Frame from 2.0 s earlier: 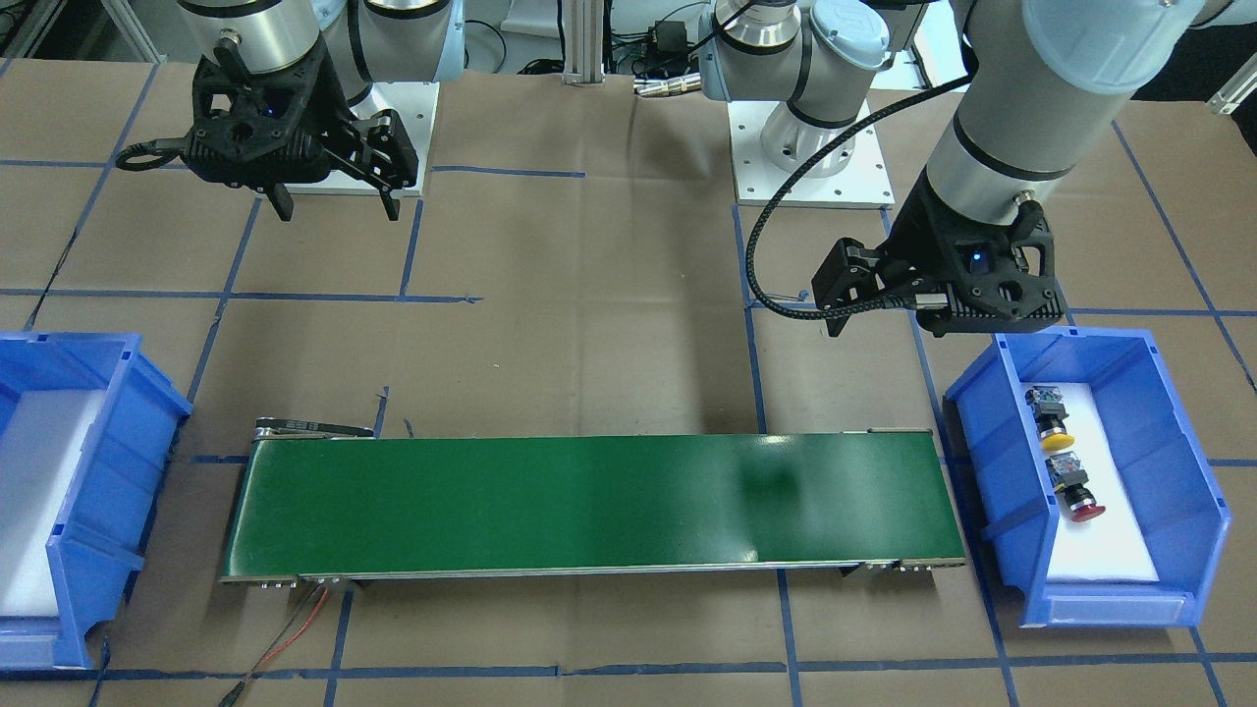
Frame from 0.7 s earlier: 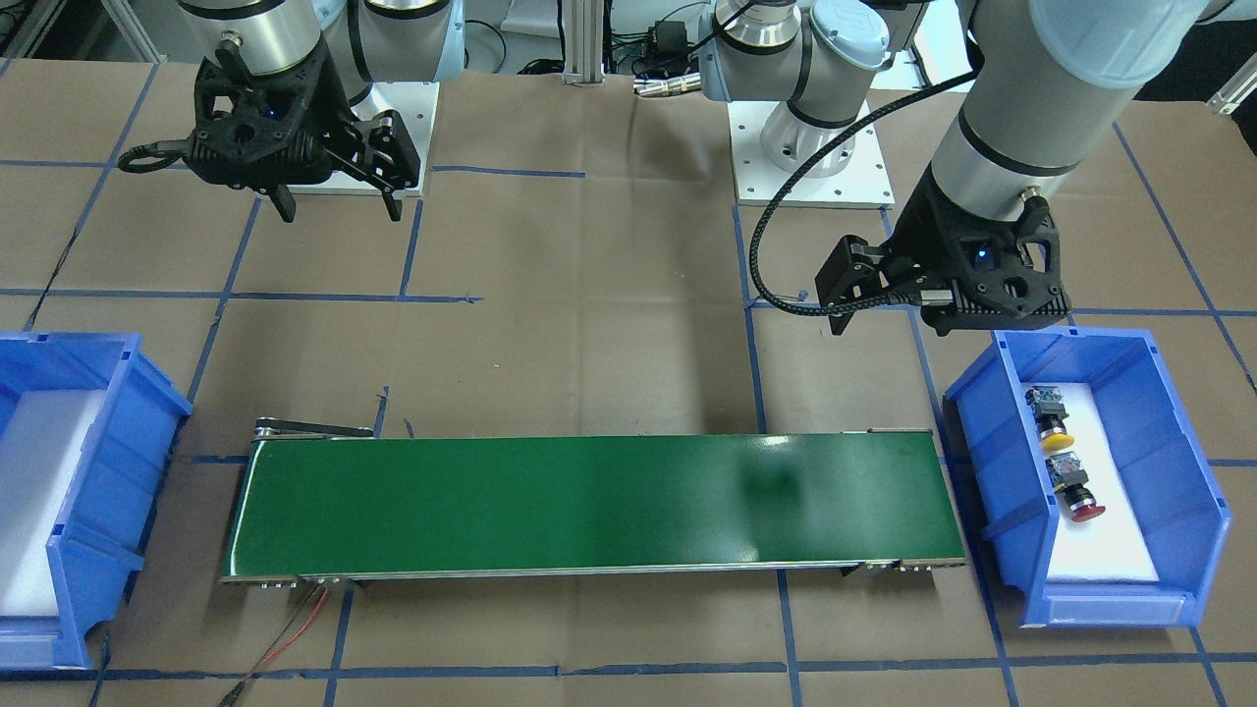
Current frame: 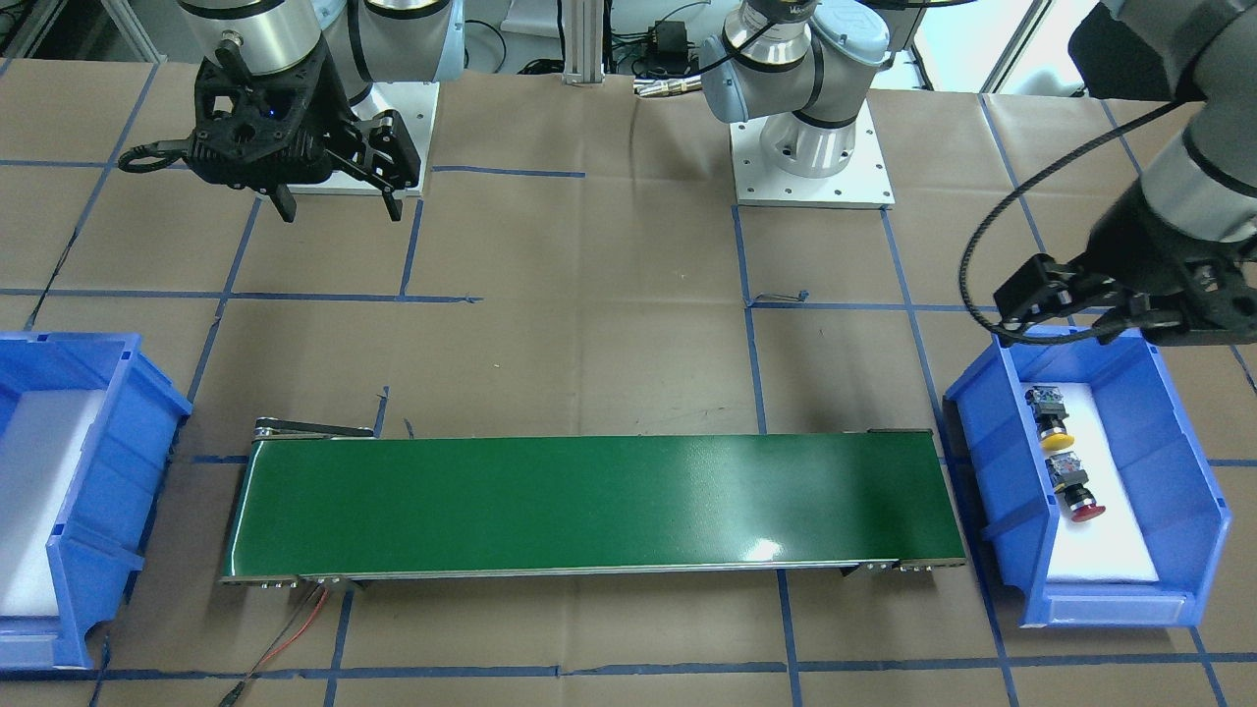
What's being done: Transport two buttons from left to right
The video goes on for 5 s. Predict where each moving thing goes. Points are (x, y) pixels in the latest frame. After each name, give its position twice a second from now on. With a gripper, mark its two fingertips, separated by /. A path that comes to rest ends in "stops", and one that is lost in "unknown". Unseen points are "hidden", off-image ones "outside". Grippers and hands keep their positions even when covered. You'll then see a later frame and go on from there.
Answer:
yellow push button: (1051, 418) (1051, 418) (1051, 418) (1051, 418) (1051, 418) (1051, 418) (1051, 418) (1068, 412) (1082, 410) (1070, 429) (1059, 449)
robot's left gripper: (1090, 338)/(1001, 340) (1190, 323)/(1109, 321) (1176, 345)/(1100, 342) (1142, 384)/(1070, 382) (1097, 417)/(1030, 416) (1082, 431)/(1017, 430) (1071, 433)/(1021, 432) (1060, 433)/(1037, 433) (1110, 419)/(1086, 419) (1169, 411)/(1141, 410) (1092, 453)/(1064, 453)

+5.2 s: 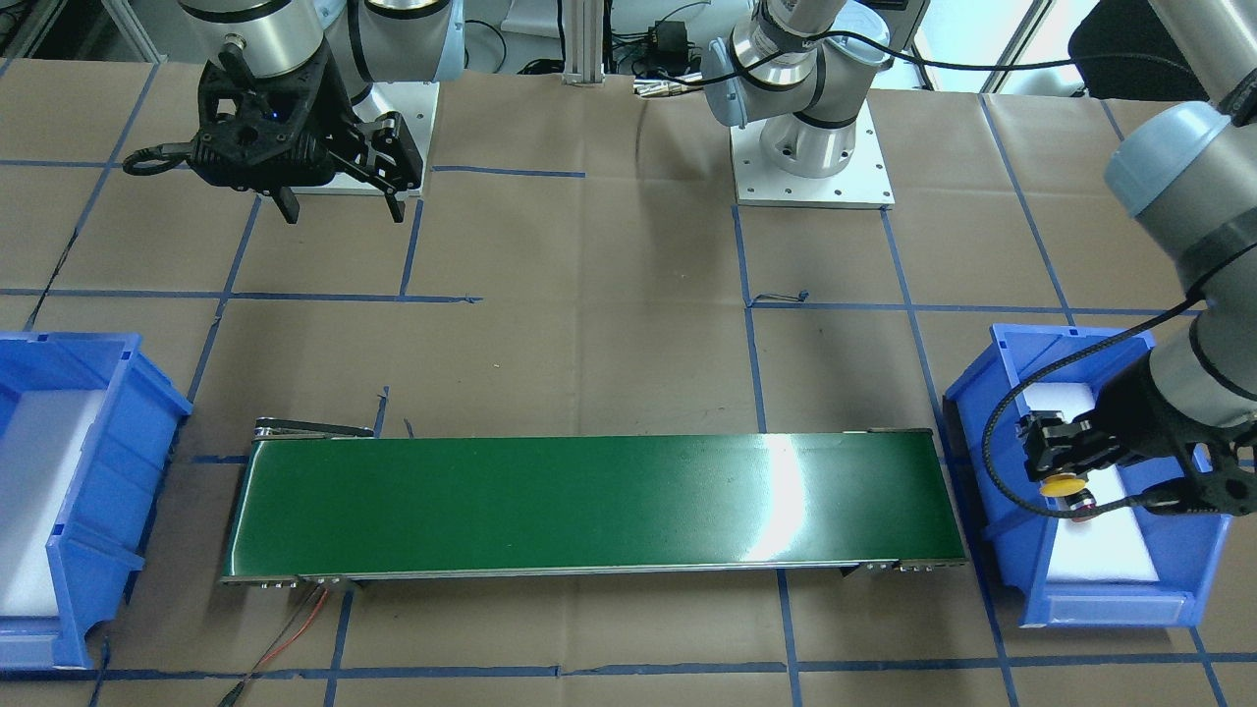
yellow push button: (1055, 456) (987, 488) (922, 518) (905, 509) (888, 504) (874, 508) (857, 509) (839, 510) (820, 510) (806, 511) (789, 511)
robot's left gripper: (1062, 470)/(1033, 471) (994, 503)/(966, 505) (932, 531)/(905, 533) (904, 514)/(878, 516) (919, 517)/(879, 520) (983, 492)/(900, 498) (1059, 458)/(966, 461) (1189, 457)/(1098, 455) (1242, 469)/(1156, 463) (1213, 508)/(1133, 503) (1165, 513)/(1089, 509)

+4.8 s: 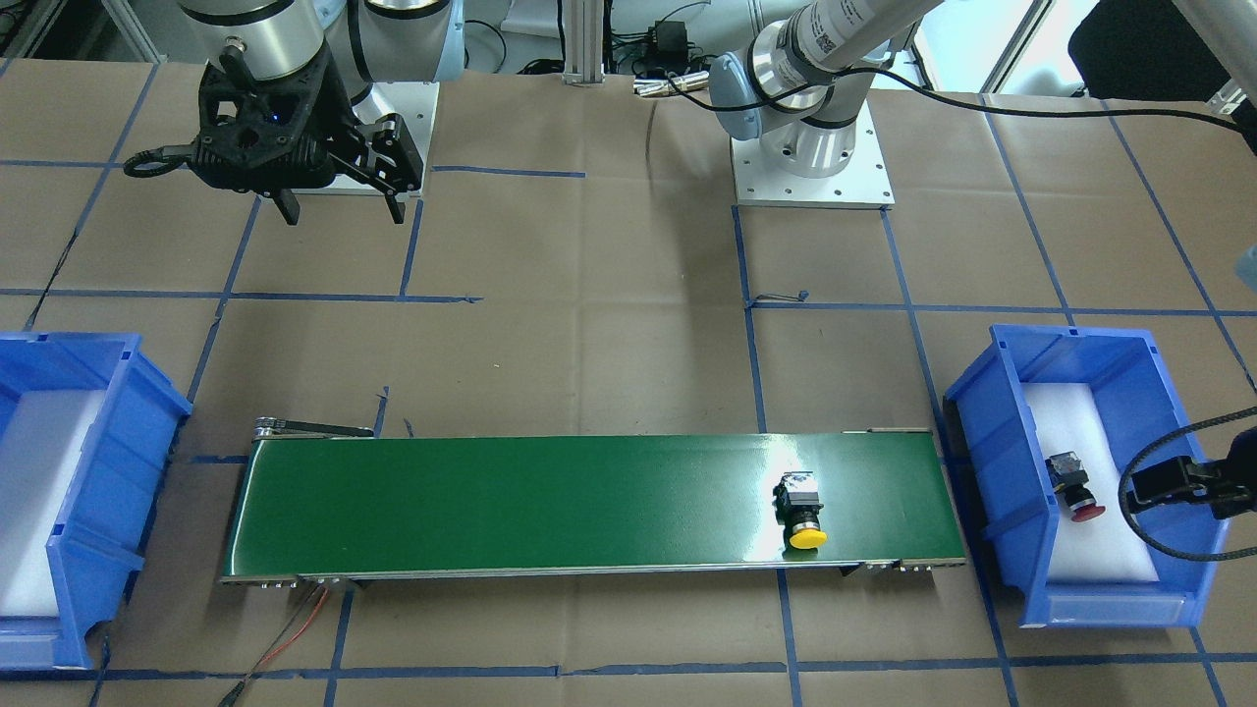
yellow push button: (799, 511) (778, 511) (757, 511) (737, 511) (719, 512) (700, 513) (681, 513) (662, 513) (645, 513) (631, 514) (616, 514)
red push button: (1074, 487) (1074, 487) (1074, 487) (1074, 487) (1073, 487) (1072, 487) (1098, 473) (1149, 449) (1142, 441) (1063, 458) (983, 474)
robot's left gripper: (1188, 512)/(1111, 507) (1148, 515)/(1074, 512) (1121, 514)/(1050, 511) (1112, 514)/(1047, 511) (1098, 514)/(1059, 512) (1093, 512)/(1063, 511) (1121, 504)/(1089, 503) (1180, 476)/(1146, 475) (1215, 472)/(1178, 470) (1110, 501)/(1071, 501) (955, 523)/(918, 523)

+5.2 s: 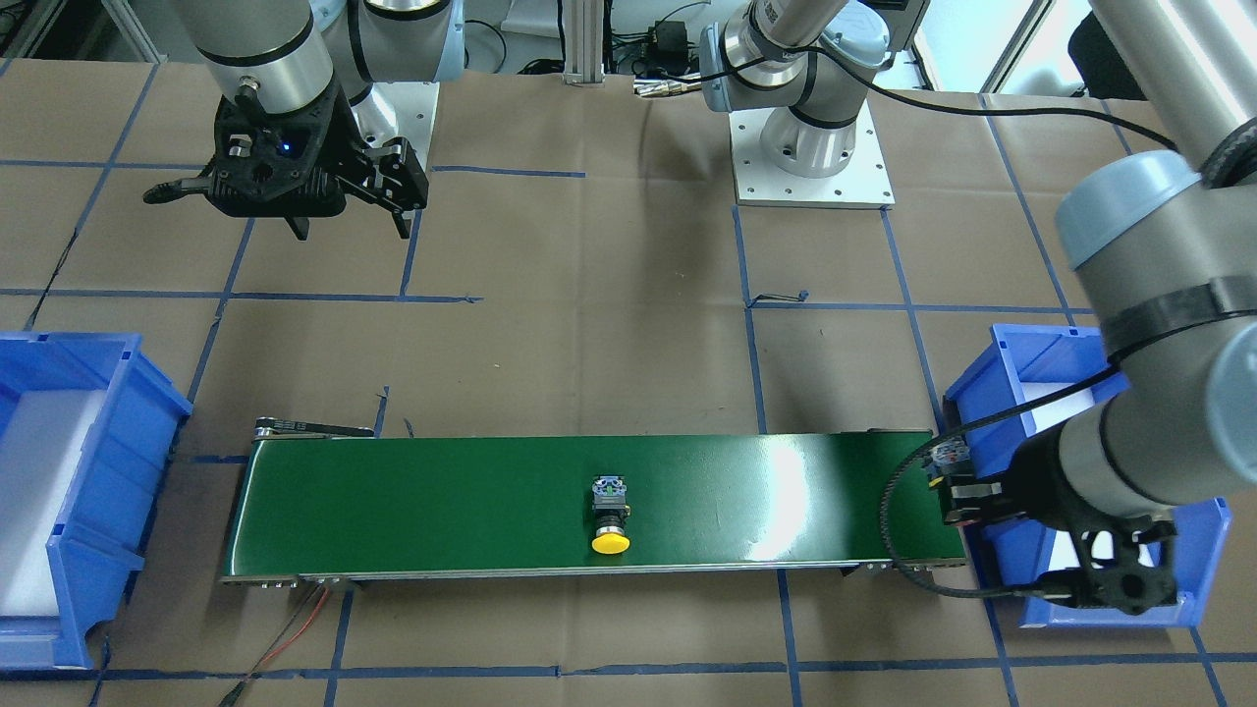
yellow push button: (611, 515) (583, 515) (557, 515) (536, 516) (514, 517) (492, 517) (471, 518) (450, 519) (430, 520) (401, 519) (356, 513)
red push button: (956, 479) (913, 492) (881, 501) (871, 501) (854, 502) (834, 503) (816, 504) (798, 505) (779, 505) (758, 505) (735, 506)
robot's left gripper: (932, 538)/(896, 537) (913, 543)/(879, 539) (905, 526)/(871, 522) (915, 530)/(874, 526) (977, 546)/(890, 538) (1015, 489)/(917, 479) (1012, 430)/(912, 423) (972, 418)/(871, 410) (956, 398)/(855, 390) (940, 368)/(845, 360) (942, 369)/(846, 361)
robot's right gripper: (401, 239)/(307, 240) (399, 267)/(304, 269) (407, 326)/(315, 328) (410, 341)/(319, 343) (414, 391)/(325, 393) (415, 471)/(324, 474) (419, 474)/(330, 477) (435, 484)/(349, 488) (445, 496)/(363, 499) (448, 506)/(370, 508) (424, 512)/(372, 513)

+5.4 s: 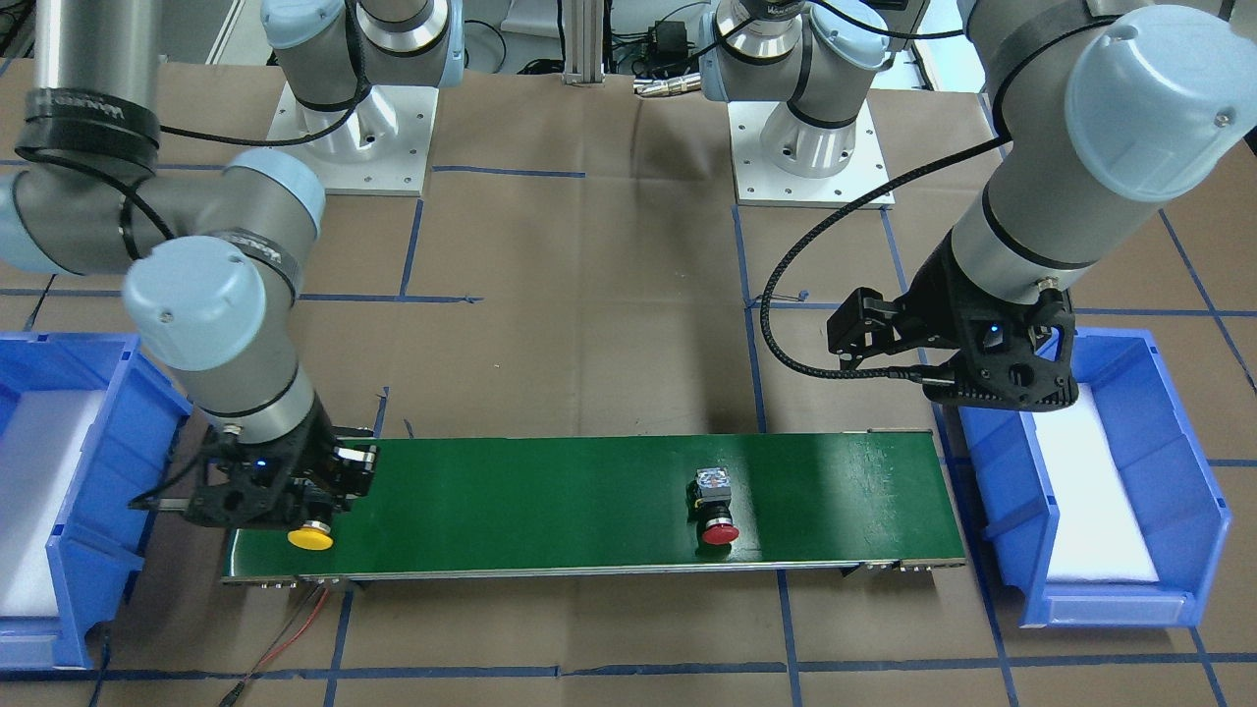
yellow push button: (316, 509) hidden hidden hidden hidden hidden (67, 434) stops
red push button: (715, 507) (695, 507) (676, 507) (657, 507) (637, 508) (618, 508) (599, 509) (579, 509) (560, 509) (539, 509) (519, 510)
robot's left gripper: (945, 375)/(848, 367) (945, 378)/(848, 370) (946, 382)/(849, 374) (951, 380)/(857, 372) (979, 372)/(887, 365) (982, 382)/(890, 379) (959, 387)/(868, 387) (951, 389)/(860, 388) (935, 391)/(843, 387) stops
robot's right gripper: (347, 502)/(310, 500) (135, 451)/(90, 449) outside (36, 426)/outside (67, 432)/(31, 435) (88, 437)/(54, 440) (98, 430)/(55, 433) (73, 423)/outside (0, 423)/outside (114, 398)/(8, 395) (298, 363)/(198, 359)

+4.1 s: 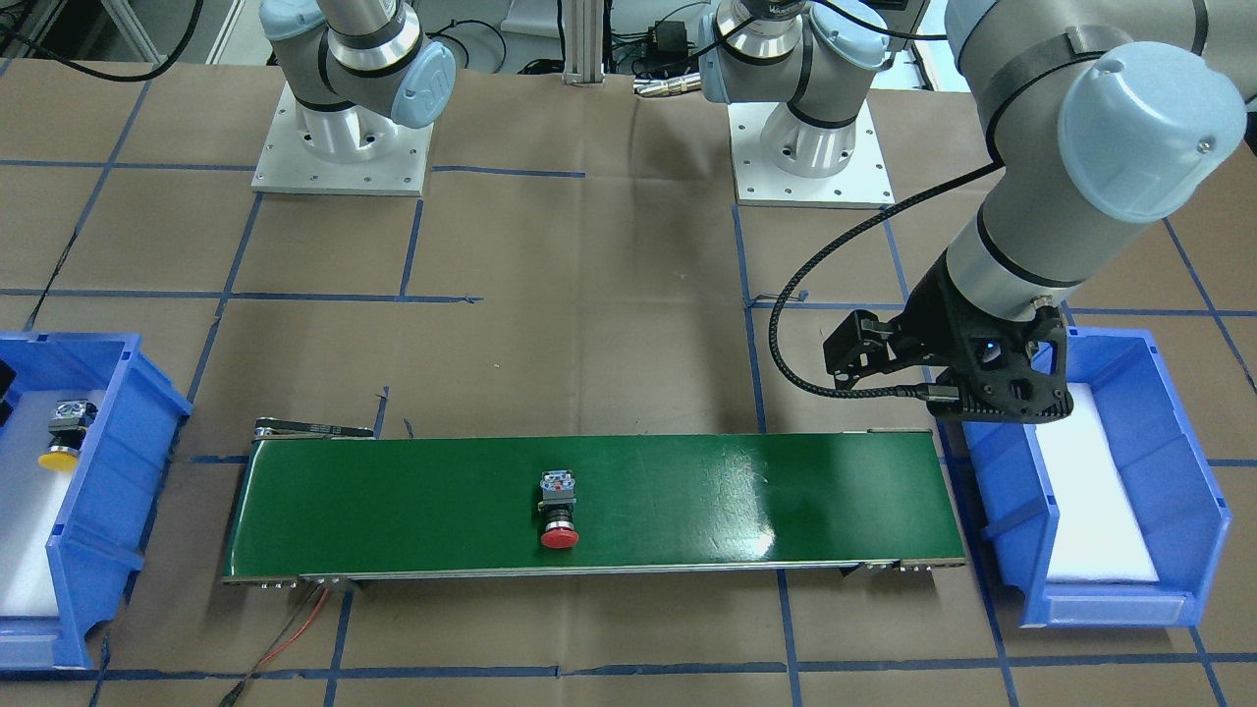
red push button: (558, 509) (537, 509) (517, 510) (496, 511) (477, 511) (457, 511) (437, 511) (416, 512) (397, 513) (378, 513) (336, 511)
robot's right gripper: (1, 420)/outside (134, 395)/(29, 392) (310, 362)/(210, 358) (343, 361)/(245, 356) (342, 361)/(245, 357) (330, 364)/(231, 359) (320, 378)/(221, 370) (344, 433)/(251, 426) (389, 489)/(304, 486) (403, 507)/(321, 506) (398, 508)/(328, 508)

